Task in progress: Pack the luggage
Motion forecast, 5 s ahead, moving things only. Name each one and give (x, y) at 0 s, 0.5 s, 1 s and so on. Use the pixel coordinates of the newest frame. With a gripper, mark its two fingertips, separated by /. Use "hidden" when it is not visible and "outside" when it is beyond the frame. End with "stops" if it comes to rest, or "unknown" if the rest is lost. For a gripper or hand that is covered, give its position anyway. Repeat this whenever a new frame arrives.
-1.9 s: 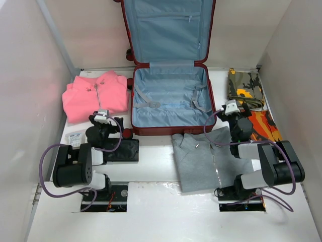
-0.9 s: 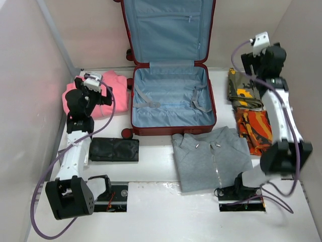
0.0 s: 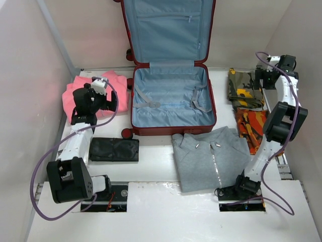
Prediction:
green and yellow camouflage garment: (246, 90) (246, 90) (232, 92) (227, 93) (226, 93) (226, 93) (226, 91) (228, 89) (231, 87) (232, 82) (227, 64)
robot's left gripper: (100, 93)/(117, 99) (104, 93)/(120, 98) (105, 90)/(121, 97) (106, 90)/(122, 97) (107, 90)/(123, 98) (107, 90)/(123, 98) (107, 90)/(123, 97) (107, 89)/(123, 97) stops
robot's right gripper: (255, 88)/(271, 88) (247, 93)/(261, 95) (239, 98)/(242, 98) (233, 96)/(245, 98) (231, 99)/(240, 101) (233, 99)/(234, 100) (234, 93)/(235, 93) (235, 88)/(237, 89) (238, 84)/(239, 85) (240, 80)/(242, 80) (246, 67)/(248, 68)

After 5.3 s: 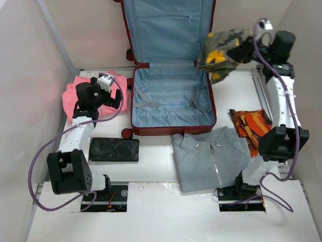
green and yellow camouflage garment: (224, 53) (177, 80) (183, 89) (189, 97) stops
orange camouflage garment: (258, 132) (258, 132) (258, 132) (258, 132) (258, 132) (258, 132) (258, 132) (258, 132) (259, 131) (257, 118) (240, 105)
robot's right gripper: (228, 52)/(229, 51) (187, 78)/(188, 77) (197, 95)/(199, 95) (198, 93)/(211, 91) (199, 94)/(199, 94) (198, 97)/(208, 92) (241, 117)/(258, 117) (235, 129)/(252, 128) (242, 130)/(250, 129) (247, 113)/(249, 113) (244, 92)/(246, 92)

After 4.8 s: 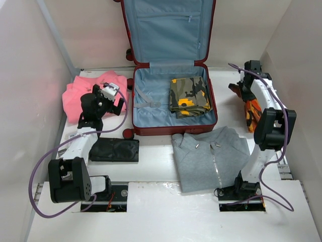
orange camouflage garment: (255, 107) (216, 100) (177, 93) (160, 80) (177, 56) (178, 57) (174, 65) (170, 72) (166, 78) (162, 84) (162, 84)
robot's left gripper: (106, 92)/(122, 101) (103, 90)/(120, 99) (91, 89)/(111, 94) (90, 90)/(110, 95) (91, 90)/(110, 95) (91, 90)/(110, 95) (90, 90)/(110, 95) (89, 91)/(109, 95) (91, 91)/(110, 96) (141, 75)/(148, 81) (154, 100)/(155, 100)
robot's right gripper: (247, 101)/(249, 100) (231, 68)/(233, 67) (154, 85)/(154, 83) (160, 79)/(161, 77) (188, 50)/(190, 49) (181, 43)/(183, 41) (176, 62)/(178, 60) (157, 93)/(157, 91) (151, 96)/(155, 83) (179, 65)/(179, 65) (179, 83)/(179, 83)

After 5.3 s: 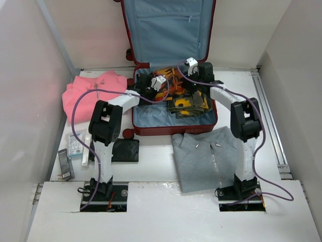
black pouch: (114, 150) (114, 150) (114, 150) (114, 150) (114, 150) (116, 149) (125, 142) (143, 110) (155, 97) (160, 107) (161, 108)
robot's left gripper: (151, 99)/(152, 100) (139, 80)/(148, 87) (98, 73)/(116, 80) (110, 131)/(116, 149) (107, 143)/(111, 162) (109, 152)/(110, 155) (116, 151)/(116, 153) (132, 108)/(132, 110) (152, 92)/(153, 94) (158, 113)/(158, 115) (148, 103)/(154, 120)
robot's right gripper: (182, 85)/(182, 85) (199, 77)/(212, 68) (213, 94)/(227, 87) (212, 108)/(226, 100) (204, 112)/(218, 102) (203, 112)/(217, 103) (204, 109)/(218, 100) (201, 107)/(215, 98) (212, 103)/(227, 96) (219, 102)/(234, 96) (216, 101)/(230, 93)

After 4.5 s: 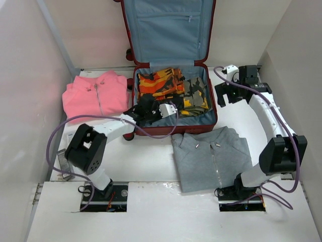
clear plastic packet: (74, 143) hidden hidden (74, 143) (74, 143) (73, 135) (72, 122) (143, 102) (153, 114) (152, 119) (152, 119)
long white box: hidden hidden (86, 149) (86, 149) (87, 149) (90, 149) (93, 148) hidden hidden hidden hidden
robot's left gripper: (158, 113)/(158, 115) (148, 102)/(154, 119) (109, 99)/(115, 102) (59, 134)/(76, 130) (65, 141)/(83, 135) (73, 140)/(80, 139) (73, 119)/(76, 118) (150, 82)/(152, 85) (155, 121)/(155, 124) (153, 112)/(151, 128) (150, 101)/(151, 114)
robot's right gripper: (219, 102)/(234, 96) (214, 101)/(229, 93) (179, 98)/(189, 88) (168, 105)/(177, 93) (169, 109)/(178, 96) (172, 109)/(181, 95) (175, 105)/(184, 92) (195, 97)/(207, 86) (213, 101)/(228, 91) (209, 101)/(224, 92) (187, 100)/(196, 92)

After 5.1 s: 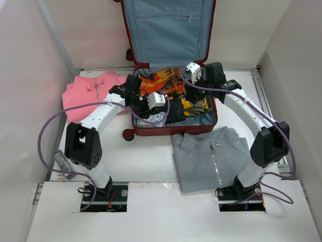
slim black box: (65, 164) (65, 164) hidden hidden hidden hidden (61, 138) (83, 121) (155, 92) (154, 100) (154, 103)
robot's left gripper: (148, 112)/(149, 117) (148, 120)/(148, 122) (135, 86)/(146, 101) (61, 112)/(84, 108) (54, 162)/(74, 154) (56, 169)/(75, 160) (66, 164)/(73, 161) (76, 116)/(83, 116) (148, 83)/(151, 89) (151, 94)/(151, 100) (138, 77)/(149, 90)
robot's right gripper: (186, 99)/(191, 93) (174, 104)/(174, 103) (171, 103)/(173, 101) (168, 95)/(177, 84) (168, 104)/(176, 92) (169, 106)/(177, 95) (171, 105)/(180, 93) (177, 100)/(187, 89) (194, 98)/(206, 88) (205, 101)/(218, 91) (204, 100)/(218, 91)

